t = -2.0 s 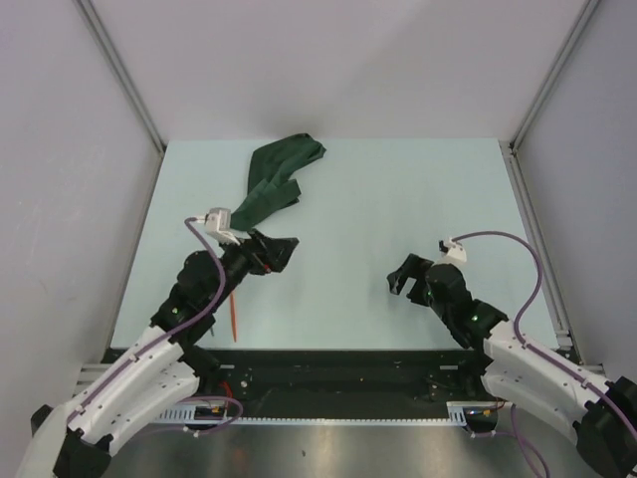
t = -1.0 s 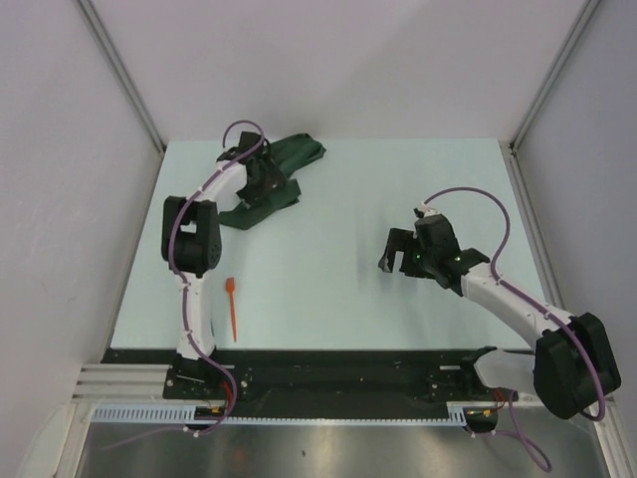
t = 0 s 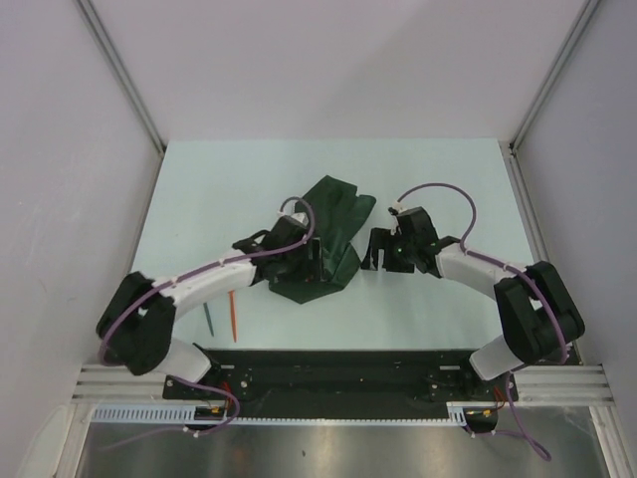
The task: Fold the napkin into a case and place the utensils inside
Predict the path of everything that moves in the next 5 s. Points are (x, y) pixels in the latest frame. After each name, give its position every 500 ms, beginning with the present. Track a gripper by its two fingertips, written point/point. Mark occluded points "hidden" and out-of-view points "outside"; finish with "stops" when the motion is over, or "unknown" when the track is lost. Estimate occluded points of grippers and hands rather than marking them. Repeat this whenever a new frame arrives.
dark green cloth napkin: (323, 243) (323, 243) (330, 235) (337, 252) (340, 282) (333, 268) (331, 265) (331, 265) (332, 264) (341, 255) (353, 245)
robot's left gripper: (299, 278)/(325, 277) (267, 293)/(293, 284) (287, 261)/(287, 261) (244, 214)/(244, 214) (275, 156)/(275, 156) (242, 181)/(268, 172) (267, 218)/(290, 210) (274, 248)/(294, 239) (275, 244)/(295, 235) (274, 238)/(294, 229) (277, 254)/(299, 246)
robot's right gripper: (363, 266)/(386, 268) (346, 259)/(363, 259) (366, 250)/(366, 250) (417, 215)/(417, 215) (390, 161)/(392, 161) (367, 189)/(395, 192) (391, 198)/(400, 198) (380, 186)/(393, 185) (387, 187)/(387, 187) (429, 182)/(429, 182) (425, 181)/(449, 187)

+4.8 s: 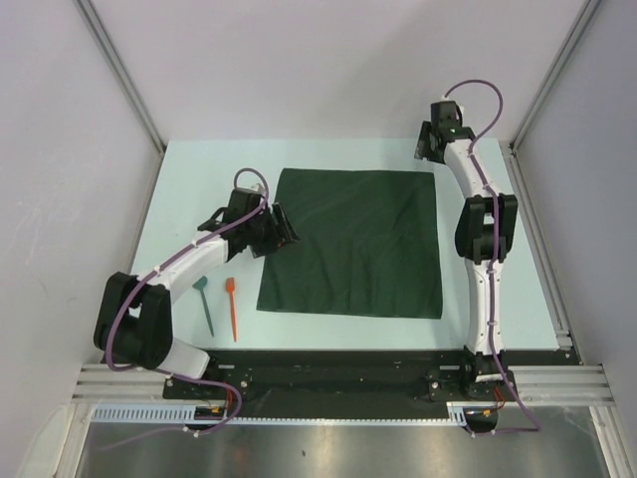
dark green cloth napkin: (353, 245) (353, 245) (353, 245) (353, 245) (354, 245) (356, 247) (356, 247) (356, 247) (356, 248) (350, 257) (345, 266)
robot's left gripper: (278, 249)/(298, 239) (274, 285)/(294, 279) (256, 288)/(277, 280) (253, 294)/(274, 285) (249, 301)/(274, 291) (246, 305)/(265, 297) (251, 312)/(267, 306) (260, 310)/(268, 308) (278, 284)/(278, 284) (270, 204)/(270, 204) (224, 173)/(224, 173)
robot's right gripper: (425, 159)/(447, 163) (418, 260)/(443, 268) (443, 309)/(454, 317) (434, 310)/(445, 319) (437, 315)/(437, 316) (443, 315)/(443, 315) (444, 315)/(444, 315) (444, 314)/(444, 314) (439, 291)/(439, 291) (456, 226)/(456, 226) (508, 213)/(508, 213)

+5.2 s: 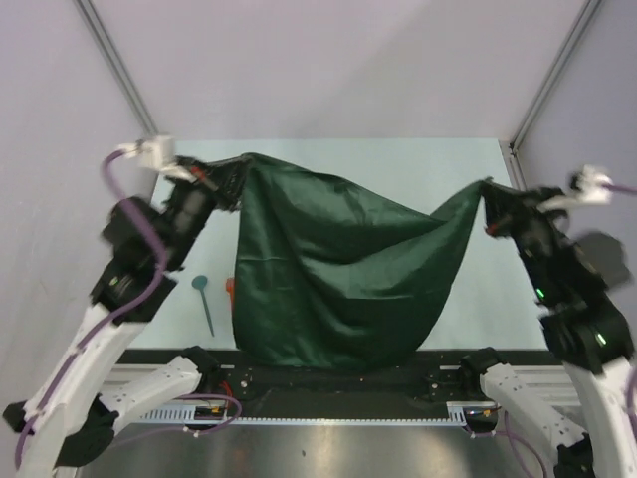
dark green cloth napkin: (342, 269) (348, 272) (353, 274) (358, 277) (358, 280) (358, 284) stops
robot's left gripper: (253, 154)/(253, 154) (269, 189)/(269, 189) (278, 174)/(278, 174) (269, 229)/(269, 229) (272, 277)/(272, 277) (267, 281)/(267, 281) (267, 295)/(267, 295) (267, 302)/(267, 302) (266, 304)/(266, 304) (266, 314)/(266, 314) (266, 314)/(266, 314)
robot's right gripper: (483, 180)/(483, 180) (441, 181)/(441, 181) (427, 173)/(427, 173) (446, 254)/(446, 254) (440, 293)/(440, 293) (449, 307)/(449, 307) (448, 322)/(448, 322) (448, 323)/(448, 323) (449, 324)/(449, 324) (449, 325)/(449, 325) (442, 319)/(455, 329)

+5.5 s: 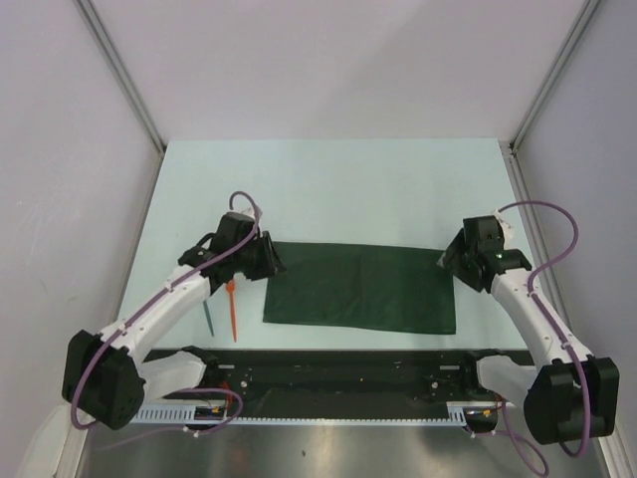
robot's left gripper: (279, 272)/(285, 270) (309, 254)/(309, 254) (295, 249)/(295, 249) (296, 247)/(296, 247) (279, 241)/(279, 241) (270, 238)/(270, 238) (306, 229)/(307, 228) (320, 231)/(325, 230) (320, 236)/(325, 235) (315, 230)/(320, 229) (312, 234)/(318, 233)
robot's right gripper: (443, 265)/(464, 279) (425, 251)/(428, 253) (431, 252)/(433, 254) (424, 241)/(425, 243) (430, 249)/(431, 251) (430, 247)/(431, 248) (401, 226)/(410, 231) (438, 270)/(461, 283) (439, 285)/(456, 293) (438, 285)/(442, 287) (443, 286)/(443, 286)

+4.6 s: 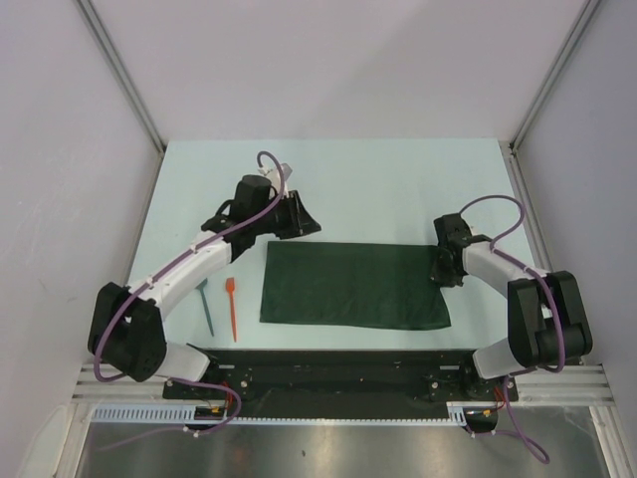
dark green cloth napkin: (354, 285) (355, 285) (358, 286) (345, 284) (331, 283) (327, 283) (326, 283) stops
robot's left gripper: (313, 228)/(319, 227) (313, 240)/(318, 239) (301, 237)/(307, 236) (285, 242)/(291, 240) (280, 244)/(286, 241) (280, 244)/(286, 241) (278, 245)/(284, 242) stops
robot's right gripper: (439, 286)/(439, 286) (449, 286)/(449, 286) (430, 270)/(430, 270) (351, 279)/(351, 279) (325, 272)/(325, 272) (316, 272)/(316, 272) (307, 270)/(307, 270) (299, 274)/(299, 274) (293, 274)/(293, 274) stops

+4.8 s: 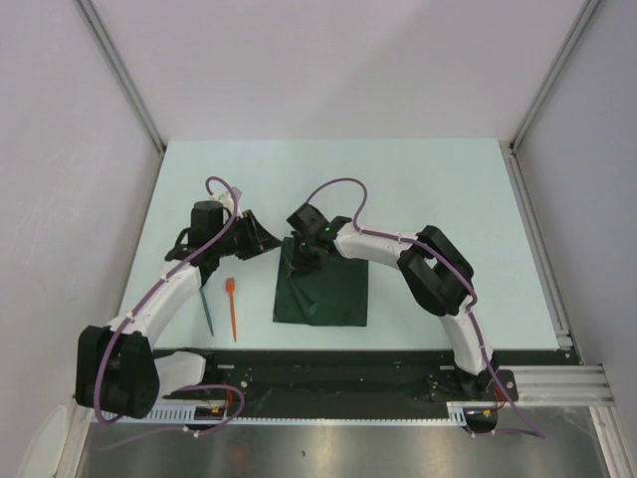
robot's left gripper: (274, 245)/(279, 242) (274, 245)/(279, 242) (281, 252)/(287, 249) (323, 293)/(325, 294) (322, 297)/(322, 298) (289, 300)/(291, 300) (281, 281)/(289, 281) (335, 277)/(335, 277) (365, 261)/(365, 261) (366, 257)/(366, 257) (366, 256)/(366, 256)
robot's right gripper: (290, 276)/(290, 276) (286, 275)/(293, 277) (314, 265)/(325, 267) (354, 292)/(354, 292) (350, 296)/(350, 296) (349, 293)/(349, 293) (349, 286)/(356, 287) (372, 315)/(372, 315) (362, 304)/(362, 304) (356, 309)/(356, 309) (360, 329)/(360, 329)

